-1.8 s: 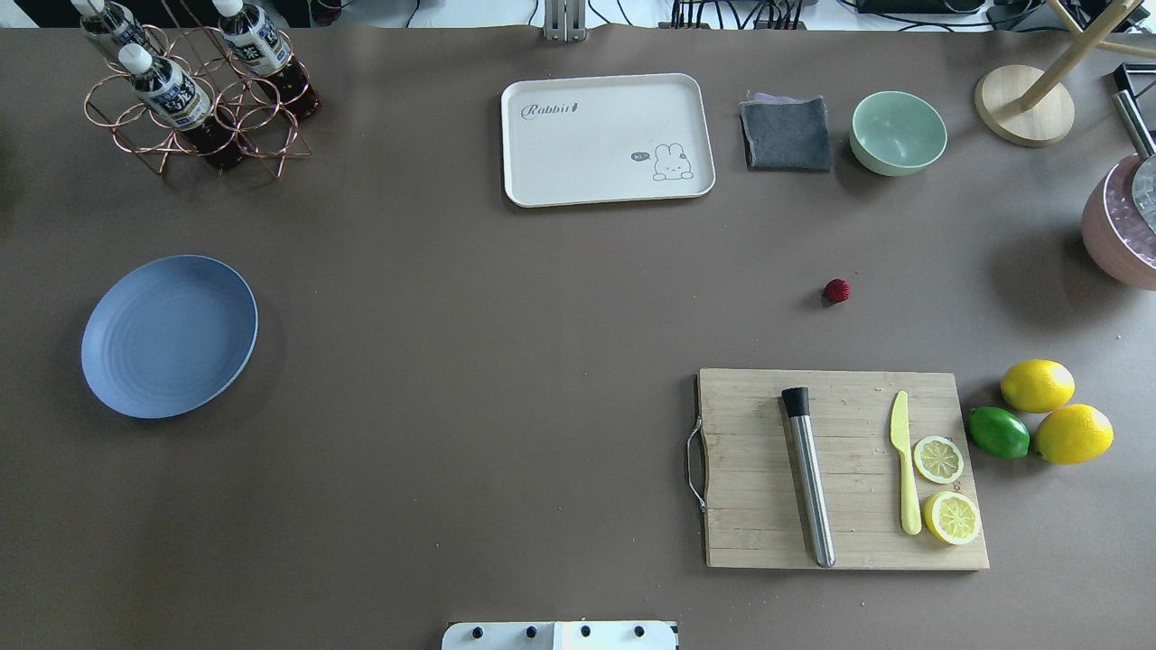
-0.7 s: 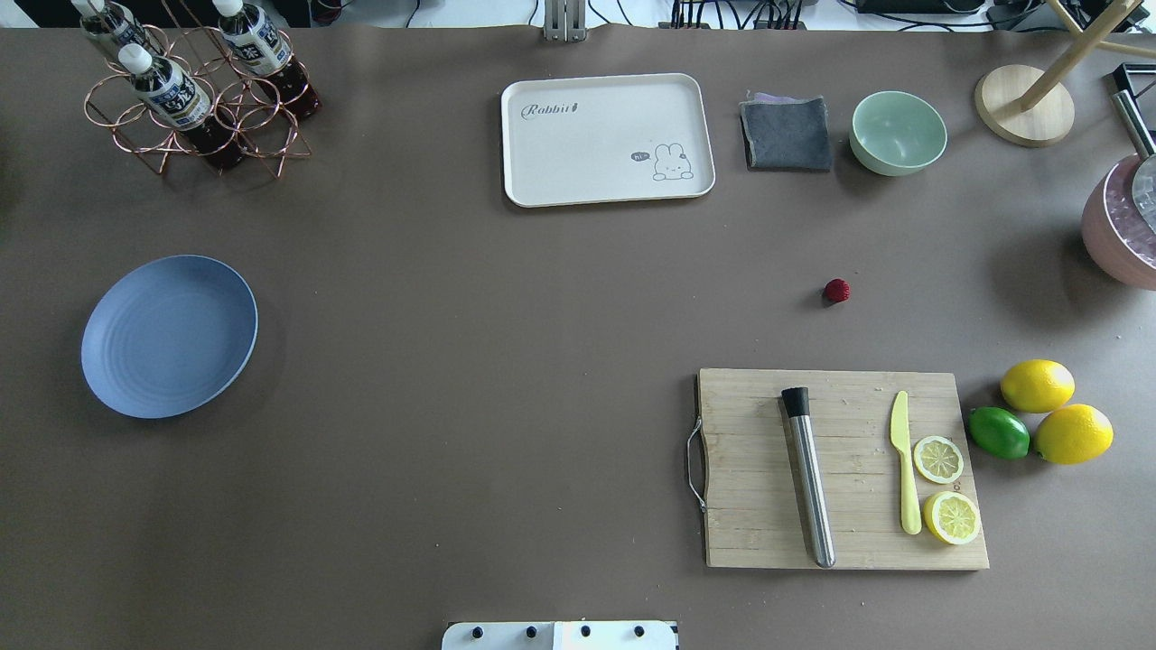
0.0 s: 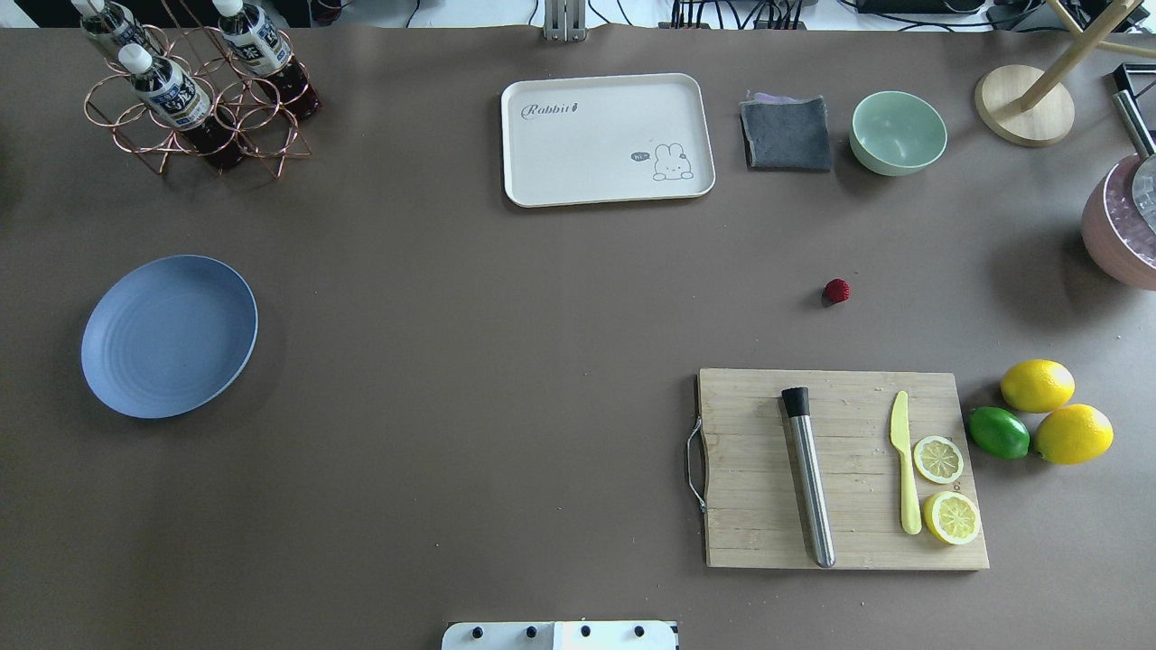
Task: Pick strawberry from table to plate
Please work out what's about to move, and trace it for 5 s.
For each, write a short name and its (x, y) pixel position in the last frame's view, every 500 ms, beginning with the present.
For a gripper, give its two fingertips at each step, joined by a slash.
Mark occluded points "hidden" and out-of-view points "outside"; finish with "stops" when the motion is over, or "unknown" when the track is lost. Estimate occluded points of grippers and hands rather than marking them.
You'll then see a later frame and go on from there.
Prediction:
blue round plate: (170, 336) (170, 336) (170, 336) (170, 336) (170, 336) (170, 336) (170, 336) (175, 338) (190, 331) (288, 254) (440, 273)
robot's left gripper: outside outside outside outside outside/(17, 294) (38, 309)/(89, 314) (81, 329)/(123, 332) (88, 334)/(117, 336) (110, 328)/(114, 328) (203, 263)/(206, 262) (362, 281)/(365, 280)

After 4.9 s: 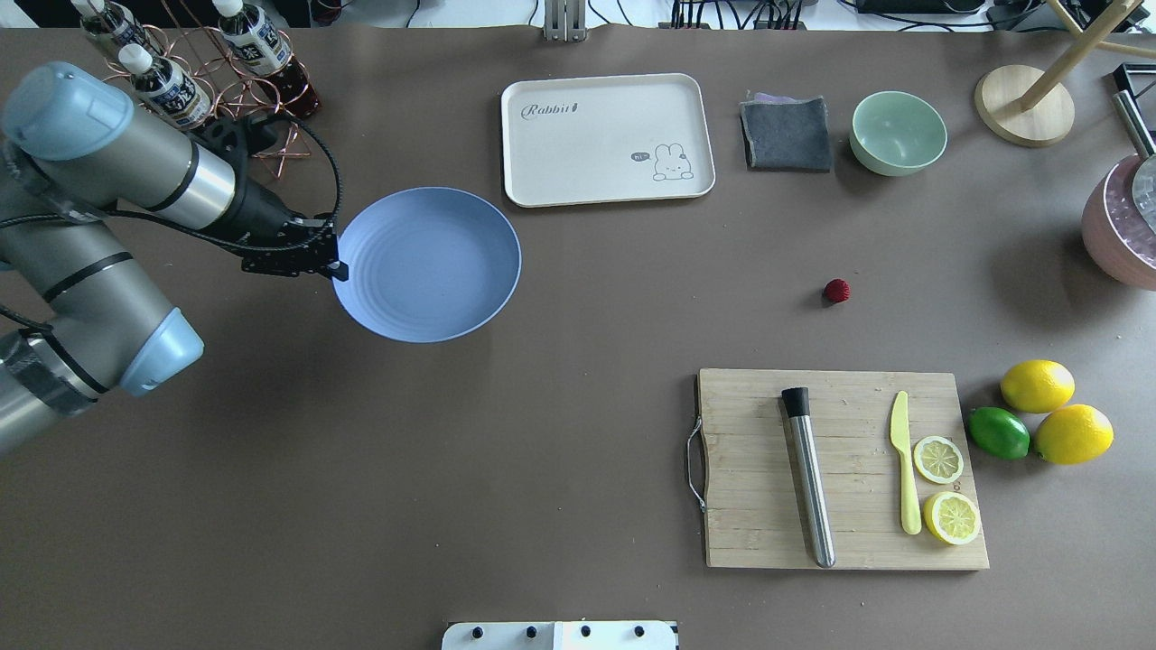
blue round plate: (426, 264) (527, 331) (547, 349) (555, 359) stops
small red strawberry: (836, 291) (836, 291) (836, 291) (836, 291) (836, 291) (836, 291) (836, 291) (836, 291) (836, 291) (829, 284) (816, 271)
robot's left gripper: (341, 275)/(343, 274) (450, 340)/(453, 339) (475, 372)/(477, 371) (477, 378)/(481, 377) (439, 349)/(483, 335) (370, 320)/(423, 301) (270, 322)/(325, 311) (181, 318)/(237, 312) (102, 317)/(160, 315) stops
robot's right gripper: outside outside outside outside outside (1054, 246)/(1117, 246) (893, 258)/(955, 263) (823, 274)/(880, 275) (819, 289)/(870, 284) (821, 289)/(848, 286) (808, 270)/(828, 268)

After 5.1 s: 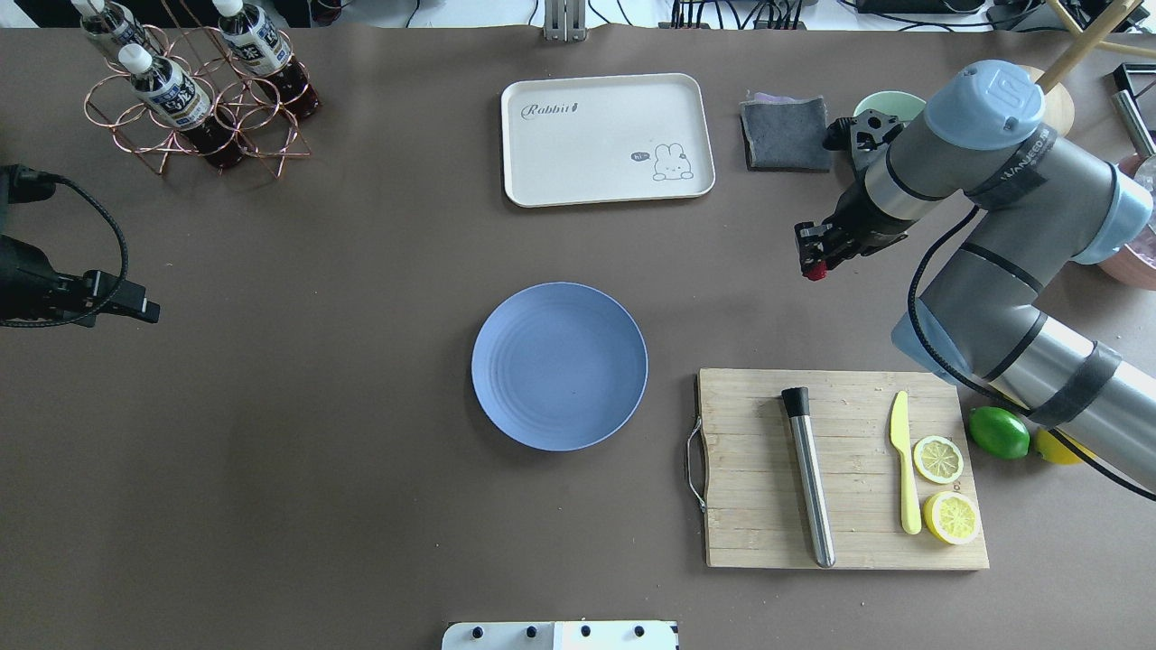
small red strawberry: (815, 269) (707, 308) (632, 350) (572, 384) (561, 378) stops
robot's left gripper: (95, 318)/(154, 315) (85, 319)/(144, 317) (38, 306)/(97, 307) outside/(56, 306) outside/(52, 309) outside/(52, 308) outside outside outside outside outside
robot's right gripper: (799, 269)/(819, 267) (700, 300)/(721, 301) (599, 371)/(622, 372) (556, 379)/(579, 380) (548, 374)/(570, 375) (536, 366)/(587, 368) (605, 307)/(675, 310) (842, 242)/(910, 230) (1071, 232)/(1136, 214) outside outside

